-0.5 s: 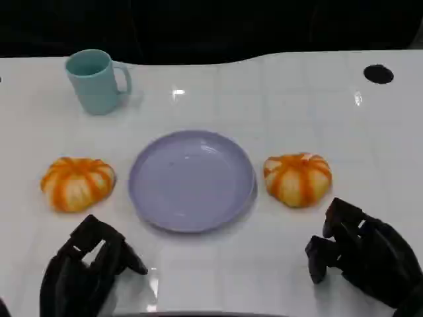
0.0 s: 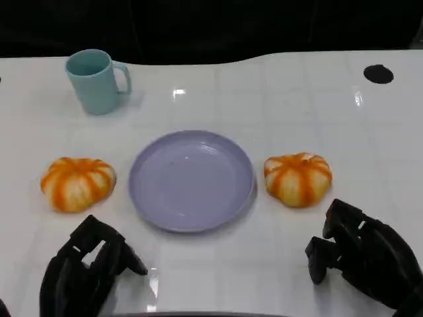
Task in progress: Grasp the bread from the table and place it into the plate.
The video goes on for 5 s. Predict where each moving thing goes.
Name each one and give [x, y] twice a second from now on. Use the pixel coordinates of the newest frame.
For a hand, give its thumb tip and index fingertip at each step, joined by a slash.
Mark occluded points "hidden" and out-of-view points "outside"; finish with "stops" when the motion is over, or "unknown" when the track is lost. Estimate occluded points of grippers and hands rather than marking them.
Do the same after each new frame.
orange striped bread: [297, 180] [297, 180] [297, 180] [297, 180] [297, 180] [297, 180] [295, 178] [295, 177] [297, 177] [302, 174] [295, 154]
left black robot hand: [145, 272]/[115, 242] [145, 272]/[115, 242] [145, 273]/[115, 242] [146, 272]/[116, 242] [147, 270]/[117, 240] [148, 270]/[117, 240] [147, 272]/[117, 242] [147, 275]/[117, 244] [148, 278]/[117, 247] stops
right black robot hand: [317, 283]/[327, 236] [322, 258]/[314, 216] [327, 234]/[302, 195] [327, 242]/[305, 173] [322, 232]/[294, 160] [320, 216]/[283, 153] [304, 211]/[270, 155] [295, 207]/[265, 158] [293, 203]/[269, 162] [293, 197]/[276, 158] [282, 179]/[273, 139]

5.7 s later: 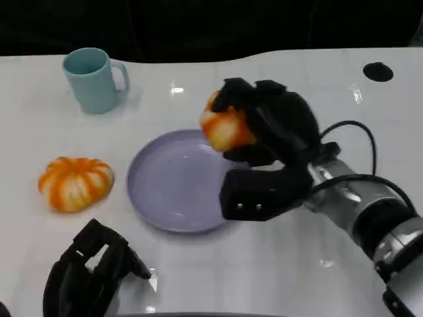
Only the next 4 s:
orange striped bread: [232, 120] [211, 136] [199, 162] [205, 184] [207, 189] stops
right black robot hand: [223, 155]/[213, 110] [204, 167]/[189, 124] [199, 190]/[174, 145] [192, 194]/[168, 137] [194, 187]/[176, 122] [224, 199]/[215, 144] [262, 218]/[262, 175] [303, 262]/[310, 221] [313, 275]/[323, 231]

